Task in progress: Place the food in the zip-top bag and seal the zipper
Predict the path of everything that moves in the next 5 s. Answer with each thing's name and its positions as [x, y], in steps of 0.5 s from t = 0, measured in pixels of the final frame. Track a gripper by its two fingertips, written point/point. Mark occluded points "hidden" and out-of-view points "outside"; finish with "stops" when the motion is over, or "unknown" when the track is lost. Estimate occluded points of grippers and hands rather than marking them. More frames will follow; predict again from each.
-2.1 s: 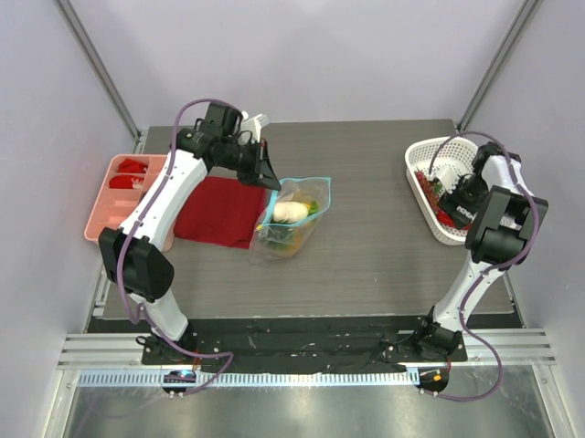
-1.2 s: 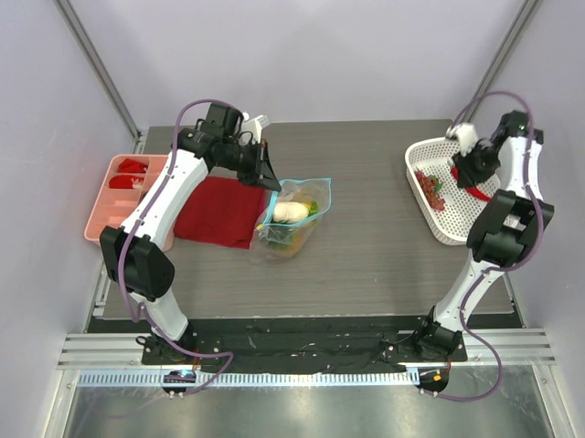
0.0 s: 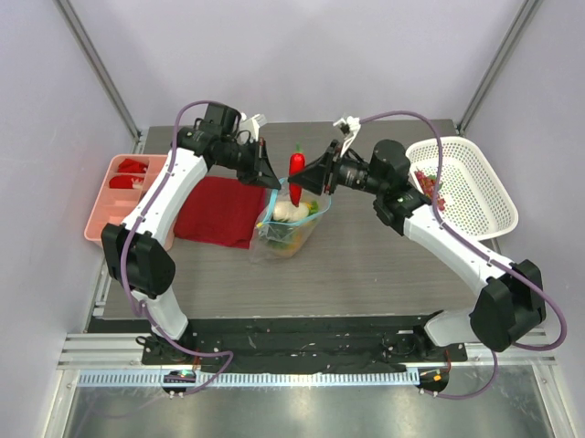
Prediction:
red chili pepper: [296, 177] [300, 216] [301, 232] [301, 232] [301, 232] [301, 232] [301, 232] [301, 232] [301, 232] [301, 233] [296, 234]
bunch of red grapes: [430, 190] [430, 190] hidden [430, 190] [430, 190] [433, 189] [450, 163] [412, 152] [327, 172] [288, 217] [289, 226]
small tomato with green leaves: hidden [434, 183] hidden [436, 184] hidden hidden [448, 171] hidden hidden [448, 167] [448, 167]
robot's right gripper: [290, 178]/[293, 174] [290, 201]/[302, 187] [361, 128]/[379, 118] [430, 177]/[449, 173] [426, 191]/[444, 186] [437, 195]/[437, 194] [469, 169]/[469, 169] [430, 128]/[431, 127] [337, 161]/[337, 160] [299, 191]/[299, 191] [303, 204]/[303, 198]

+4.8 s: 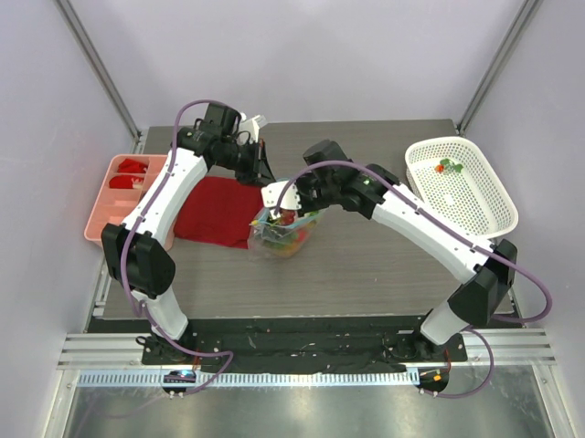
bunch of red grapes: [286, 219] [294, 235] stops
small tomato with green leaves: [448, 167] [448, 167] [448, 167] [448, 167] [448, 167] [445, 168] [453, 155] [435, 119] [326, 161] hidden hidden
robot's right gripper: [298, 196]/[298, 195] [302, 213]/[299, 181] [408, 127]/[430, 116] [456, 151]/[475, 158] [456, 158]/[472, 169] [448, 163]/[458, 170] [458, 155]/[458, 155] [442, 109]/[442, 109] [332, 148]/[332, 148] [297, 211]/[309, 189] [316, 198]/[342, 178]

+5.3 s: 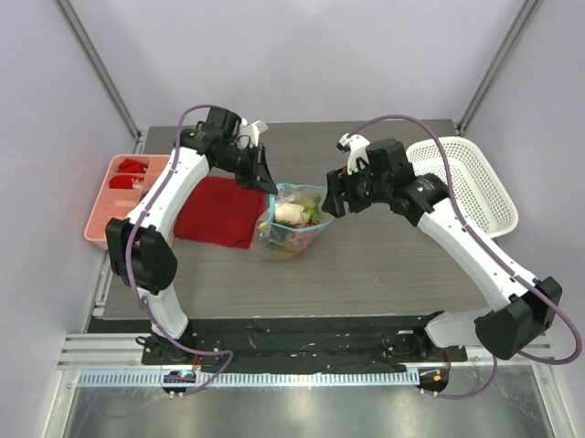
clear zip-top bag with blue zipper: [291, 221] [302, 220] [312, 217] [315, 216] [319, 215] [311, 221] stops
red chili pepper: [292, 236] [305, 235] [318, 235] [321, 235] [324, 235] [318, 237] [318, 237] hidden hidden hidden hidden
bunch of red grapes: [297, 237] [310, 236] [320, 236] [323, 236] [325, 235] [319, 241] stops
small tomato with green leaves: [312, 213] [322, 219] [328, 217] [331, 218] [333, 220] [328, 222] [328, 222] hidden hidden hidden hidden
white radish with green leaves: [291, 214] [300, 216] [311, 214] [315, 212] [318, 211] [311, 215] stops
robot's left gripper: [278, 192]/[278, 192] [301, 189]/[302, 189] [253, 210]/[274, 224] [265, 222]/[278, 245] [291, 220]/[293, 224] [288, 220]/[288, 221] [288, 222]/[288, 223] [286, 223]/[286, 223] [284, 220]/[285, 222] [280, 211]/[286, 224] [286, 219]/[286, 220]
robot's right gripper: [324, 207]/[343, 198] [333, 210]/[333, 210] [336, 212]/[336, 212] [338, 211]/[338, 211] [341, 211]/[341, 211] [340, 212]/[353, 215] [322, 218]/[333, 183] [297, 230]/[293, 194] [295, 213]/[295, 213] [294, 213]/[294, 213] [293, 226]/[292, 200]

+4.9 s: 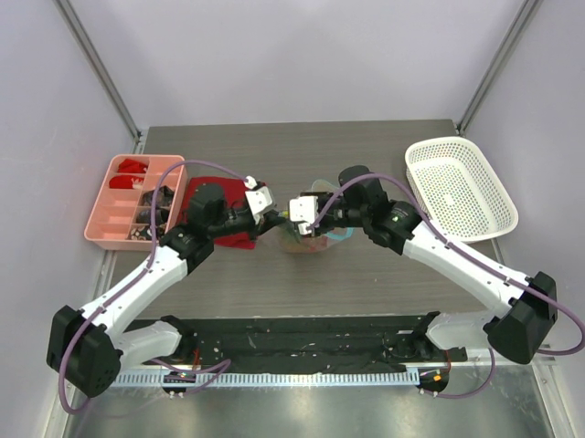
clear zip-top bag with blue zipper: [314, 221] [313, 220] [310, 220] [305, 223] [300, 227] [300, 229] [301, 229] [298, 231] [299, 230] stops
robot's left gripper: [285, 219]/[285, 219] [285, 220]/[286, 220] [285, 219]/[285, 219] [282, 217]/[282, 217] [280, 217]/[280, 217] [277, 199]/[285, 221] [288, 210]/[290, 216] [280, 211]/[280, 212] [272, 210]/[272, 211] stops
robot's right gripper: [294, 222]/[294, 204] [285, 218]/[284, 198] [282, 213]/[282, 212] [285, 210]/[285, 209] [297, 209]/[297, 207] [307, 205]/[307, 204] [301, 213]/[301, 211] [304, 210]/[304, 209] [334, 208]/[334, 206] [359, 211]/[359, 210] [363, 217]/[366, 189]

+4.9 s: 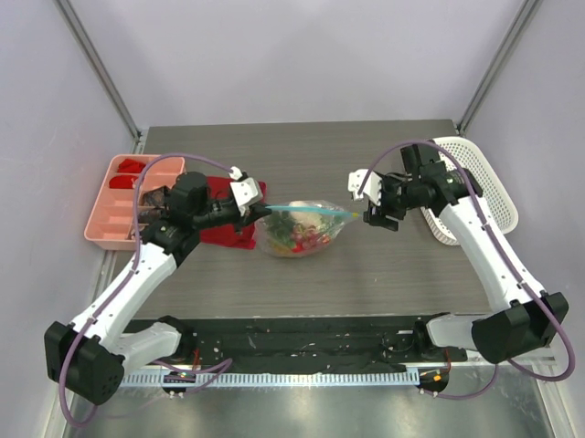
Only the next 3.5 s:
clear zip-top bag with blue zipper: [303, 228] [301, 228] [300, 227] [307, 187] [311, 196] [318, 217] stops
red chili pepper: [300, 245] [300, 245] [301, 243] [307, 203] [316, 211] hidden hidden hidden
bunch of red grapes: [312, 239] [312, 238] [312, 237] [318, 196] [324, 210] hidden [326, 235] [326, 235]
small tomato with green leaves: [328, 232] [327, 233] [327, 230] [333, 192] hidden hidden hidden hidden
white radish with green leaves: [304, 216] [304, 216] [304, 216] [310, 180] hidden [324, 222] stops
robot's left gripper: [272, 210]/[272, 210] [276, 209]/[276, 209] [275, 207]/[275, 209] [250, 173]/[274, 195] [233, 171]/[261, 184] [231, 192]/[258, 200] [208, 200]/[237, 205] [187, 213]/[219, 216]
robot's right gripper: [369, 223]/[370, 197] [319, 226]/[320, 196] [311, 211]/[311, 211] [319, 169]/[319, 169] [325, 194]/[325, 194] [322, 247]/[323, 239] [338, 227]/[356, 201] [373, 212]/[401, 203]

